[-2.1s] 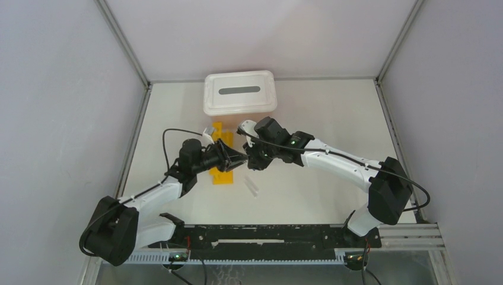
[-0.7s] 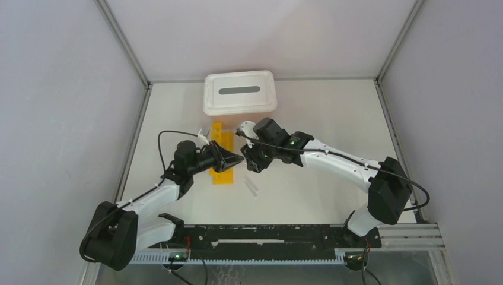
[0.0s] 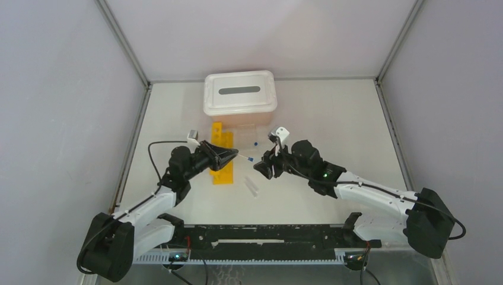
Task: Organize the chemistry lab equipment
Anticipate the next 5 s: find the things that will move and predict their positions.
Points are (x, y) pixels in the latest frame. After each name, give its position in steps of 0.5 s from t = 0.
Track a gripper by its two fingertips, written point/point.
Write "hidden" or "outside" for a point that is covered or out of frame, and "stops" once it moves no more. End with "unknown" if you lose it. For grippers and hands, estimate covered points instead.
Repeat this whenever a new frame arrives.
blue-capped test tube: (244, 157) (242, 153) (242, 150) (242, 150) (243, 151) (243, 151) (243, 151) (242, 151) (242, 151) (241, 145) hidden
robot's left gripper: (237, 151)/(237, 150) (234, 149)/(234, 148) (233, 146)/(233, 145) (234, 146)/(234, 145) (235, 147)/(235, 146) (236, 147)/(235, 146) (236, 147)/(236, 146) (236, 148)/(236, 147) (236, 155)/(235, 145) (222, 147)/(226, 137) (207, 153)/(214, 143)
robot's right gripper: (254, 166)/(261, 159) (250, 155)/(256, 150) (250, 151)/(255, 146) (248, 153)/(252, 149) (246, 152)/(249, 149) (245, 152)/(248, 149) (245, 151)/(246, 150) (245, 152)/(246, 152) (244, 151)/(245, 151) (241, 132)/(242, 131) (243, 135)/(244, 135)

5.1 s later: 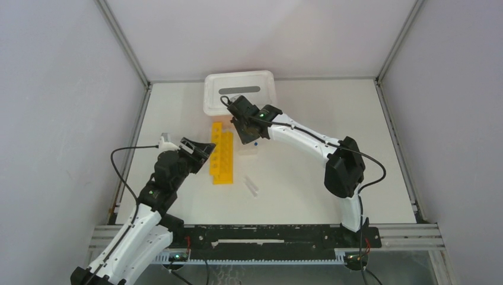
robot's right gripper: (245, 139)/(247, 139) (247, 138)/(249, 137) (250, 143)/(252, 142) (251, 143)/(253, 142) (250, 143)/(251, 142) (250, 143)/(252, 142) (248, 145)/(254, 142) (247, 145)/(254, 141) (247, 133)/(254, 129) (258, 163)/(266, 158) (258, 179)/(265, 175)

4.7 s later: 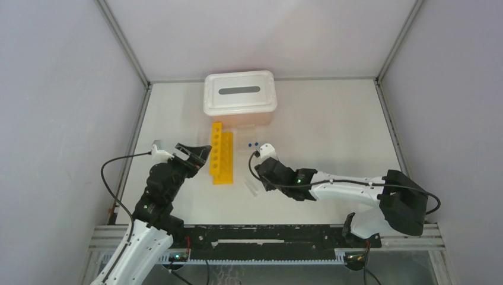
clear uncapped test tube: (252, 183) (252, 183) (252, 183) (252, 183) (252, 183) (252, 183) (252, 182) (243, 172) (241, 169) (241, 162) (238, 159)
robot's left gripper: (199, 157)/(209, 146) (198, 159)/(207, 148) (197, 158)/(207, 148) (198, 157)/(208, 147) (199, 156)/(208, 146) (200, 158)/(209, 148) (202, 158)/(211, 149) (218, 163)/(226, 154) (225, 160)/(231, 153) (226, 157)/(231, 151) (226, 156)/(230, 149)
robot's right gripper: (264, 177)/(271, 173) (253, 183)/(260, 179) (253, 184)/(260, 180) (253, 186)/(259, 183) (254, 188)/(259, 185) (256, 185)/(257, 185) (257, 185)/(258, 184) (246, 173)/(247, 172) (246, 172)/(246, 171) (245, 165)/(246, 165) (241, 164)/(242, 164)

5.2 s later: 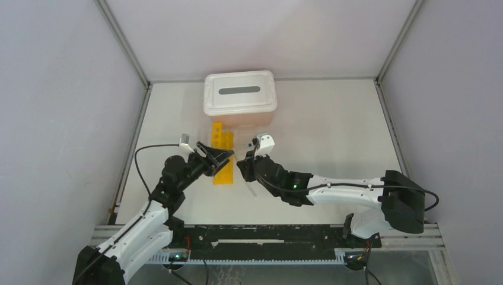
robot's left gripper: (229, 158)/(232, 151) (231, 157)/(235, 152) (235, 153)/(236, 152) (237, 152)/(238, 151) (238, 152)/(239, 151) (237, 151)/(237, 151) (233, 148)/(234, 146) stops

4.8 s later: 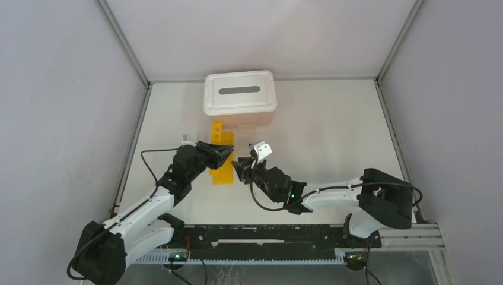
clear uncapped test tube: (234, 155) (235, 156) (235, 156) (235, 156) (235, 156) (234, 154) (236, 147) (238, 139) hidden hidden hidden
robot's left gripper: (232, 147)/(232, 146) (234, 149)/(234, 148) (234, 149)/(234, 147) (233, 149)/(233, 147) (233, 149)/(233, 148) (231, 149)/(231, 145) (226, 154)/(228, 145) (217, 156)/(219, 146) (203, 159)/(207, 150) (198, 162)/(203, 153) (197, 166)/(202, 157)
robot's right gripper: (233, 160)/(238, 158) (234, 157)/(238, 155) (235, 157)/(237, 156) (235, 157)/(238, 155) (235, 157)/(237, 156) (235, 155)/(237, 154) (236, 153)/(238, 152) (240, 142)/(242, 141) (236, 148)/(238, 148) (233, 155)/(234, 154) (233, 162)/(234, 161)

